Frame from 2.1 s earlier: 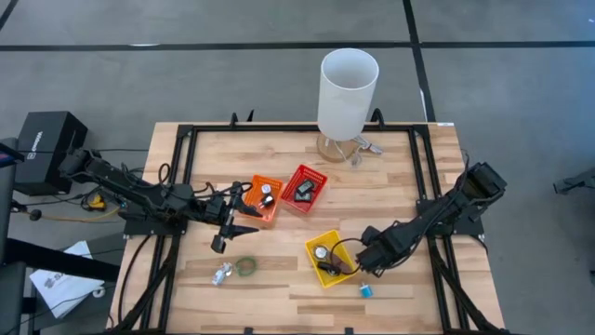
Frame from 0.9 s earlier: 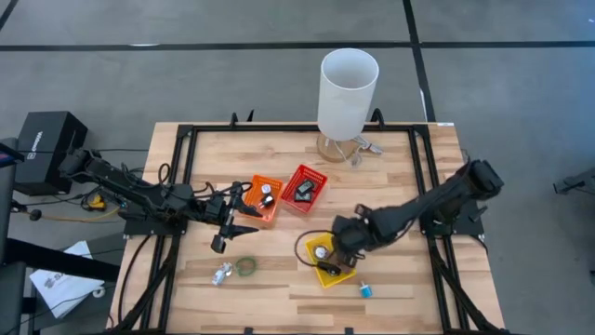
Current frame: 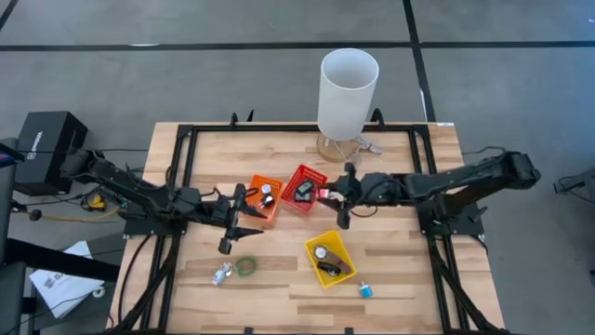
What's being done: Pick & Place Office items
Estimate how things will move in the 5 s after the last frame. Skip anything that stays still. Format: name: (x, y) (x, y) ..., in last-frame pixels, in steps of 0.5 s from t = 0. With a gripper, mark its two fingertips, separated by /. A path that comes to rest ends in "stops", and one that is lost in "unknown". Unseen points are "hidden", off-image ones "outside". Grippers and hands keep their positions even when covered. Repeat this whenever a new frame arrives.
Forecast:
pink nail polish bottle: (324, 194) (315, 200) (310, 204) (310, 203) (310, 203) (309, 203) (309, 203) (309, 203) (308, 203) stops
robot's left gripper: (267, 218)/(264, 230) (285, 205)/(287, 216) (299, 200)/(301, 209) (300, 197)/(302, 209) (304, 202)/(305, 215) (306, 199)/(307, 211) (307, 202)/(308, 213) (307, 197)/(309, 208) (309, 201)/(310, 208) (308, 197)/(309, 204) (302, 196)/(304, 202)
robot's right gripper: (318, 198)/(319, 189) (304, 205)/(304, 198) (301, 210)/(300, 202) stops

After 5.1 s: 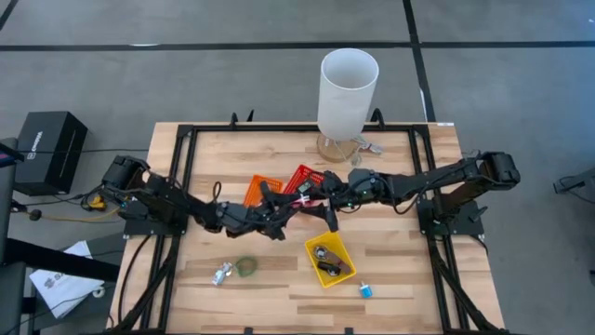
pink nail polish bottle: (304, 200) (281, 183) (273, 179) (272, 180) (267, 187) (261, 194) (257, 200) stops
robot's left gripper: (301, 196)/(302, 203) (281, 177)/(286, 183) (267, 174)/(274, 178) (278, 173)/(282, 180) (257, 190)/(259, 197) (256, 192)/(258, 200) (256, 192)/(259, 201) (258, 188)/(262, 197) (259, 206)/(261, 216) (260, 214)/(261, 224) (261, 214)/(261, 224)
robot's right gripper: (300, 211)/(301, 200) (302, 213)/(302, 201) (303, 214)/(304, 203) (303, 214)/(303, 203) (303, 213)/(303, 203) (303, 213)/(303, 202) (303, 213)/(303, 202) (303, 213)/(303, 202) (303, 213)/(303, 202) (303, 213)/(303, 202) (308, 231)/(306, 219)

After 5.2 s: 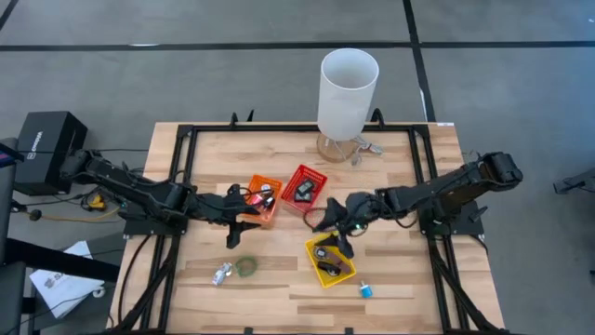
green wristwatch: (245, 266) (245, 266) (245, 266) hidden hidden hidden (272, 243) (282, 237) (291, 238) (297, 238) (297, 237)
robot's left gripper: (261, 214)/(261, 224) (260, 215)/(261, 225) (257, 258)/(254, 269) (252, 269)/(251, 280) (249, 266)/(249, 277) (249, 273)/(249, 273) (273, 248)/(273, 248) (289, 241)/(289, 241) (300, 244)/(300, 244) stops
robot's right gripper: (314, 244)/(312, 232) (328, 264)/(327, 252) (328, 262)/(326, 250) (320, 255)/(319, 244) (319, 256)/(318, 244) (320, 256)/(317, 244) (311, 246)/(307, 231) (304, 243)/(301, 228) (290, 240)/(290, 227) (286, 230)/(287, 226) (288, 223)/(288, 223)

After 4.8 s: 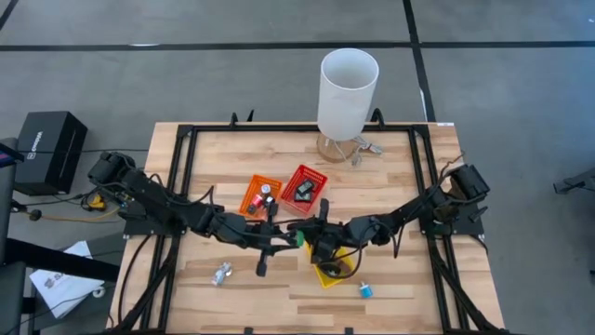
green wristwatch: (297, 238) (298, 234) (316, 247) (337, 261) (334, 259) (322, 252) stops
robot's left gripper: (300, 243)/(300, 245) (299, 238)/(298, 247) (299, 231)/(299, 243) stops
robot's right gripper: (287, 228)/(287, 227) (293, 221)/(293, 221) (308, 240)/(308, 240) (334, 256)/(334, 255) (331, 258)/(331, 257) (330, 254)/(329, 245) (326, 257)/(325, 247) (329, 264)/(328, 255) (340, 282)/(341, 271) (362, 297)/(369, 289) (368, 297)/(375, 290)

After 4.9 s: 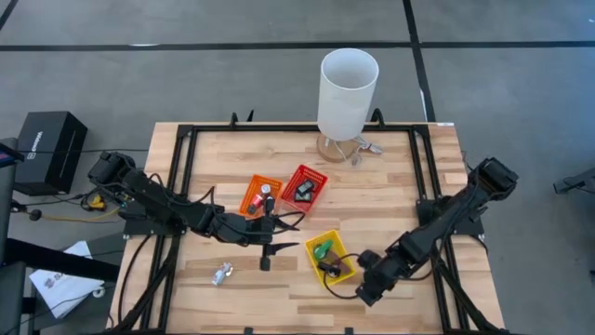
blue nail polish bottle: hidden hidden hidden hidden hidden hidden hidden hidden (341, 271) (335, 245) (324, 215)
robot's left gripper: (299, 230)/(299, 242) (302, 218)/(302, 229) stops
robot's right gripper: (368, 299)/(375, 292) (359, 295)/(367, 289) (360, 296)/(368, 289) (360, 295)/(367, 288) (361, 296)/(368, 289) (361, 298)/(367, 290) (360, 297)/(366, 288) (363, 296)/(367, 290) (352, 298)/(354, 291) (337, 248)/(336, 239) (321, 222)/(321, 212)

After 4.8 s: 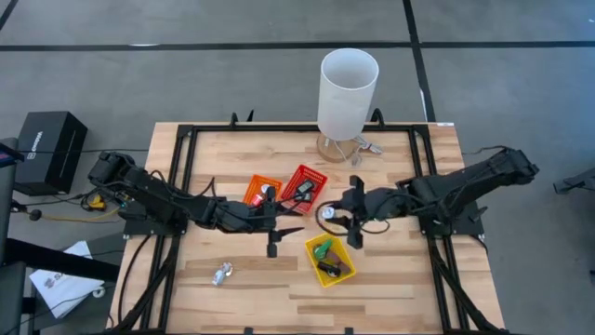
blue nail polish bottle: (328, 213) (314, 220) (311, 221) (307, 219) (304, 216) (304, 216) (304, 216) (304, 216) (304, 216) (304, 214) (293, 204)
robot's left gripper: (303, 215)/(304, 226) (305, 218)/(307, 232) (309, 209)/(311, 228) (311, 211)/(312, 228) (311, 211)/(312, 228) (311, 211)/(312, 229) (311, 214)/(312, 225) (311, 215)/(312, 225) (311, 215)/(312, 225) (311, 214)/(312, 224) (305, 203)/(307, 212)
robot's right gripper: (327, 221)/(328, 212) (312, 225)/(313, 216) (309, 227)/(308, 217) (301, 222)/(302, 212) (302, 221)/(302, 211) (301, 221)/(301, 211) (301, 221)/(301, 211) (301, 222)/(301, 210) (302, 223)/(302, 206) (311, 220)/(311, 202) (343, 219)/(343, 202)

